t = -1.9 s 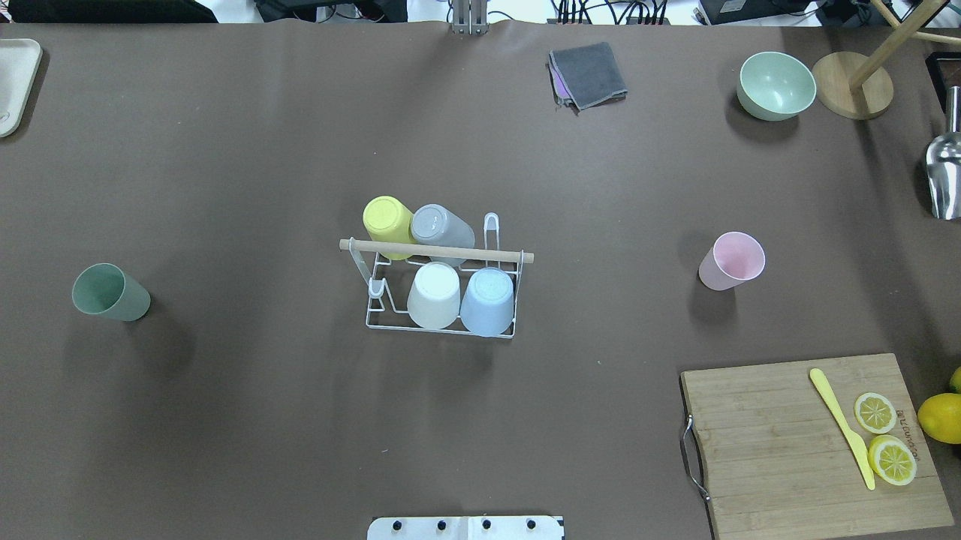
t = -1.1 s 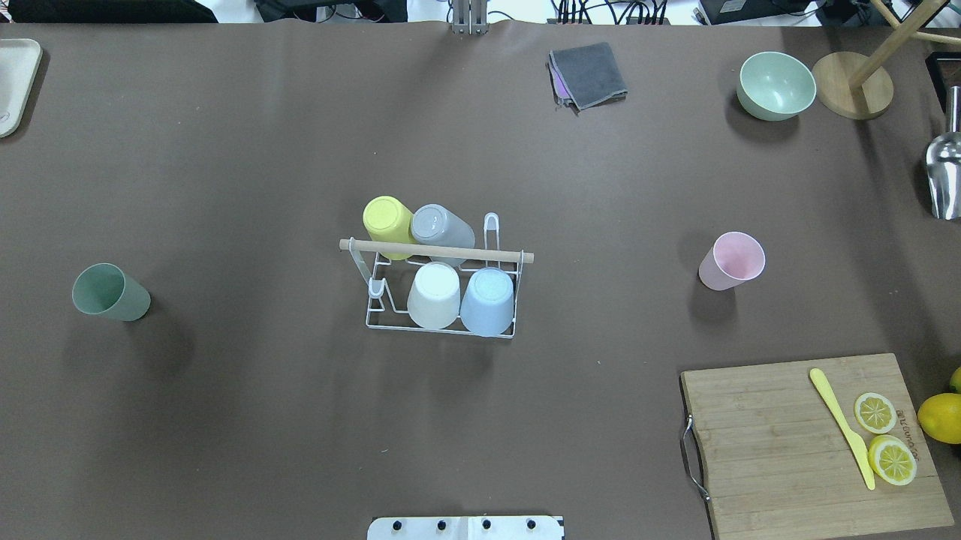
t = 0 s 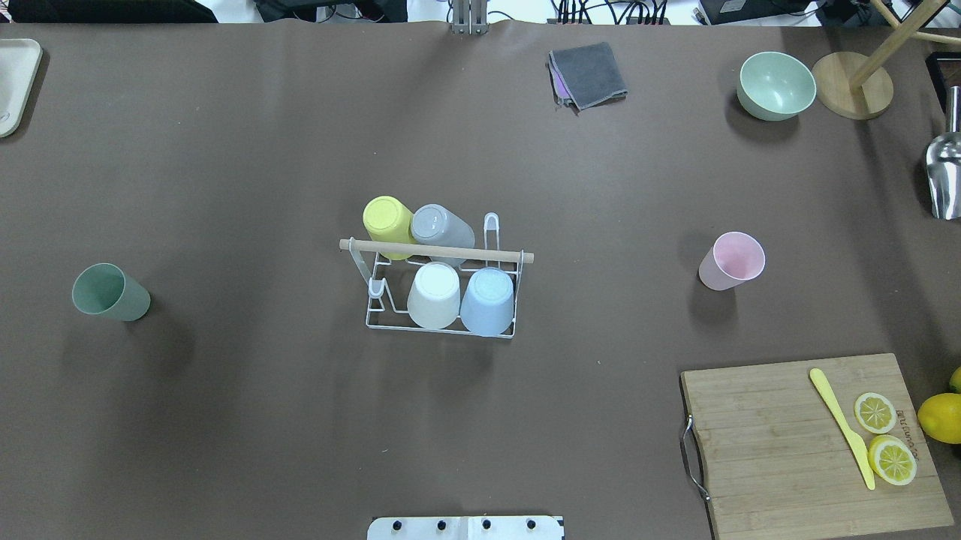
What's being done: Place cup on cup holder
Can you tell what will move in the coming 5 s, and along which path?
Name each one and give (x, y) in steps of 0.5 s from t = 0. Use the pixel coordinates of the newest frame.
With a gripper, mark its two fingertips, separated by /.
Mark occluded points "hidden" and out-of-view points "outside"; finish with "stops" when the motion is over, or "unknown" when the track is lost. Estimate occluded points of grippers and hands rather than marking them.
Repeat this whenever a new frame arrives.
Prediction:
robot's left gripper: outside outside outside outside outside outside outside/(29, 92) (36, 116)/(100, 122) (90, 156)/(150, 157) (106, 196)/(166, 197) (105, 234)/(165, 237)
robot's right gripper: outside outside (953, 168)/outside (851, 125)/(910, 119) (768, 127)/(822, 126) (707, 166)/(757, 166) (693, 210)/(741, 207) (696, 229)/(743, 225) (678, 252)/(726, 246) (679, 260)/(728, 253) (683, 262)/(732, 254)

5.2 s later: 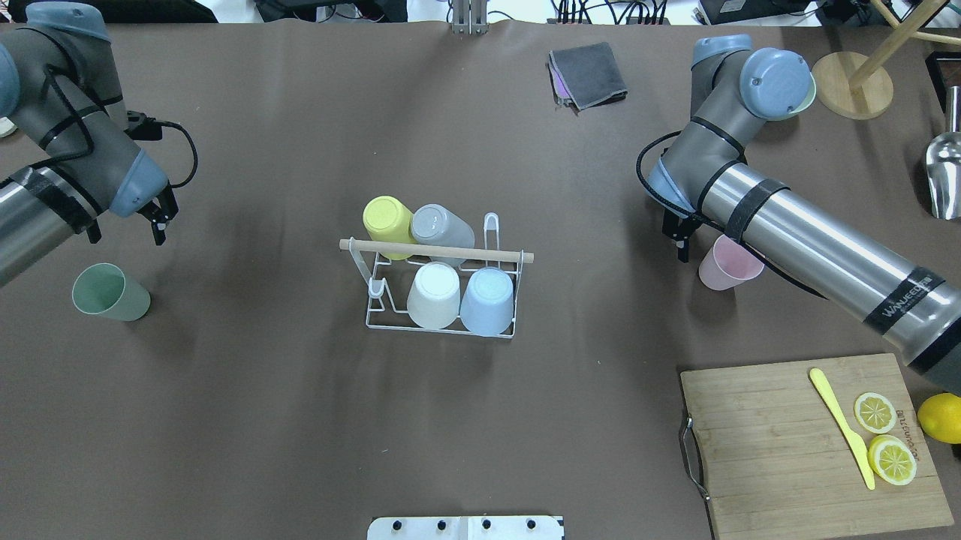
pink cup: (731, 261) (731, 261) (731, 261) (731, 261) (732, 261) (734, 261) (736, 232) (738, 192) (741, 151) (719, 100) (666, 55)
robot's left gripper: (98, 242)/(159, 244) (79, 258)/(141, 262) (84, 269)/(145, 273) (87, 272)/(146, 276) (89, 274)/(148, 279) (91, 280)/(149, 285) (89, 283)/(146, 288) (98, 289)/(144, 292) (99, 299)/(141, 300) stops
robot's right gripper: (683, 263)/(733, 255) (685, 269)/(735, 261) (690, 273)/(740, 265) (694, 275)/(744, 267) (694, 278)/(744, 270) (696, 282)/(744, 274) (705, 284)/(742, 278) (712, 250)/(751, 246) (705, 185)/(744, 180) (680, 113)/(717, 104) (632, 51)/(667, 37)

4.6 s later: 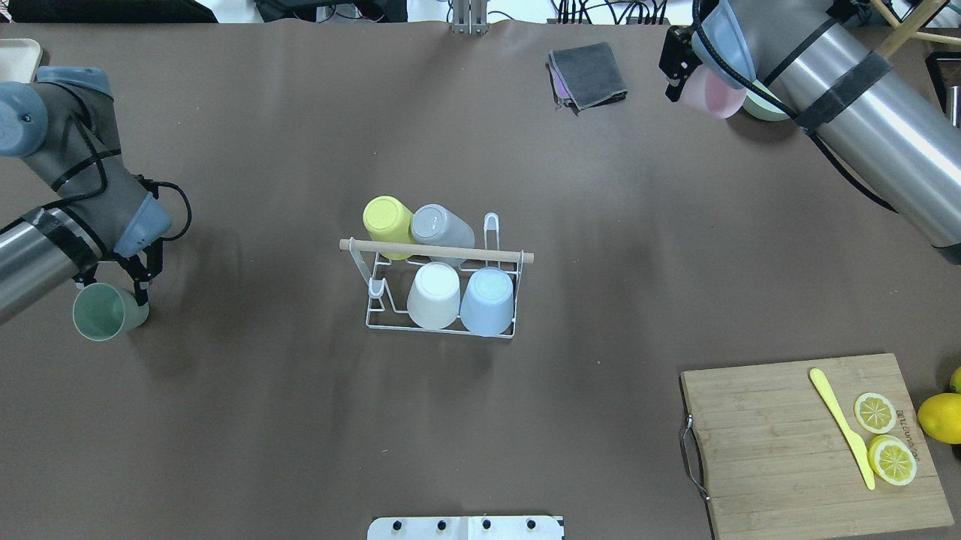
pink cup: (712, 89) (655, 47) (596, 26) (561, 66) (526, 105) (522, 118) (517, 159) (501, 163) (494, 183) (490, 197) (491, 199)
green cup: (110, 310) (106, 302) (102, 294) (94, 267) (86, 239) (78, 219) (81, 181) (89, 158) (100, 124) (108, 94) (114, 90)
robot's left gripper: (100, 304)/(143, 303) (101, 303)/(143, 303) (97, 292)/(138, 293) (95, 275)/(136, 275) (84, 243)/(126, 241) (65, 204)/(109, 201) (78, 178)/(121, 175) (83, 147)/(125, 143) (95, 109)/(135, 101) (100, 76)/(138, 66) (106, 84)/(140, 74)
robot's right gripper: (671, 99)/(708, 90) (620, 40)/(655, 25) (548, 20)/outside (506, 68)/(538, 44) (483, 112)/(515, 84) (486, 144)/(516, 116) (484, 159)/(512, 131) (466, 167)/(495, 140) (457, 197)/(485, 168) stops

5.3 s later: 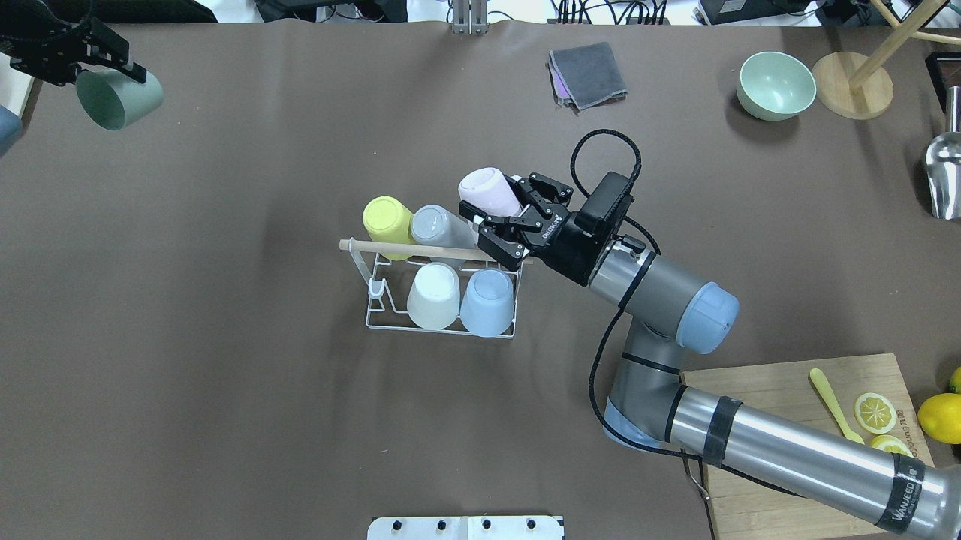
pink cup: (491, 201) (490, 198) (490, 197) (490, 220) (491, 235) stops
green cup: (119, 96) (125, 81) (155, 80) (205, 100) (262, 155) (270, 186) (283, 234) (337, 252) (358, 225) (362, 200) (366, 210)
robot's left gripper: (113, 86)/(144, 76) (121, 72)/(146, 60) (167, 66)/(186, 54) (205, 79)/(220, 68) (259, 139)/(265, 136) (265, 163)/(262, 168) (285, 213)/(278, 231) (343, 240)/(339, 262) (360, 203)/(363, 220) (352, 177)/(358, 190) (353, 183)/(360, 198)
robot's right gripper: (458, 204)/(485, 176) (457, 202)/(485, 173) (457, 199)/(485, 171) (459, 203)/(496, 164) (473, 155)/(513, 117) (500, 84)/(543, 49) (510, 65)/(557, 33) (539, 37)/(591, 7) (580, 37)/(636, 14) (616, 49)/(674, 26) (670, 87)/(731, 67)

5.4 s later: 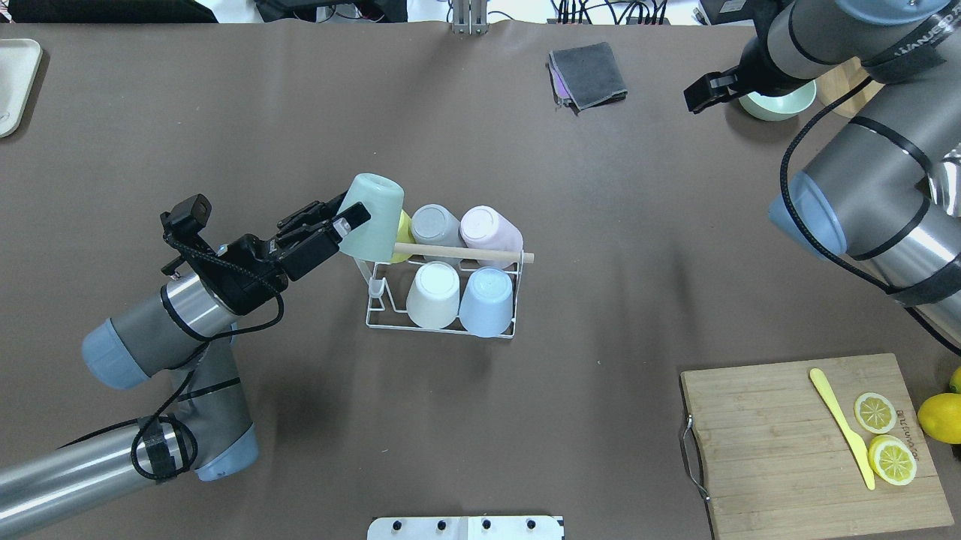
green cup: (369, 219) (377, 237) (382, 256) (384, 271) (381, 264) (376, 251) (372, 249) (373, 247) (377, 247) (377, 284) (378, 293)
robot's left gripper: (363, 203)/(371, 219) (368, 214)/(376, 231) (380, 243)/(387, 262) (375, 248)/(383, 267) (374, 244)/(382, 263) (364, 226)/(372, 245) (362, 224)/(371, 242) (365, 226)/(375, 244) (367, 226)/(378, 243) (354, 217)/(367, 238) (345, 207)/(359, 229)
robot's right gripper: (715, 117)/(778, 101) (782, 134)/(845, 112) (868, 149)/(931, 125) (949, 162)/outside outside outside outside outside stops

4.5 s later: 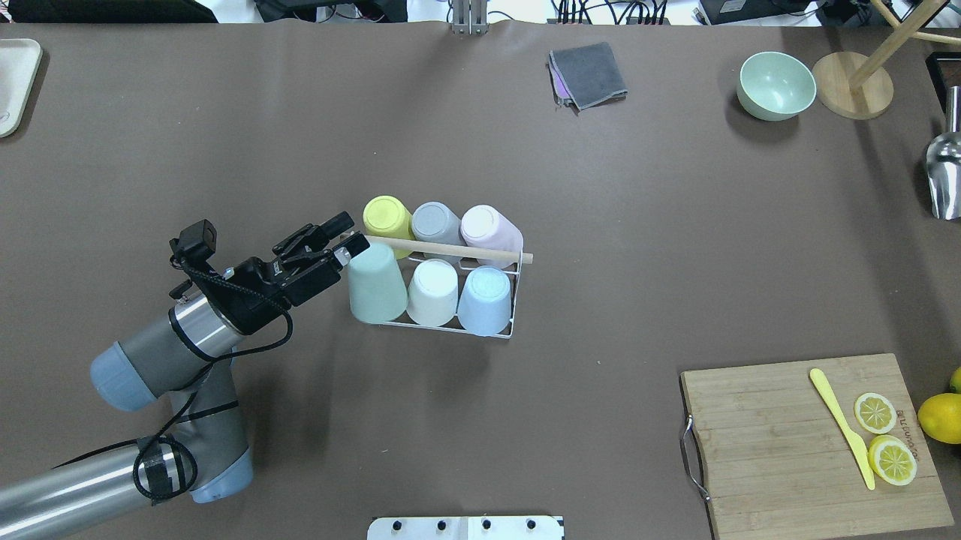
robot's left gripper: (357, 219)/(369, 238) (346, 210)/(360, 231) (320, 155)/(341, 172) (269, 94)/(309, 101) (233, 105)/(280, 110) (192, 139)/(242, 143) (127, 161)/(181, 162) (44, 142)/(104, 143) outside/(51, 136) outside outside

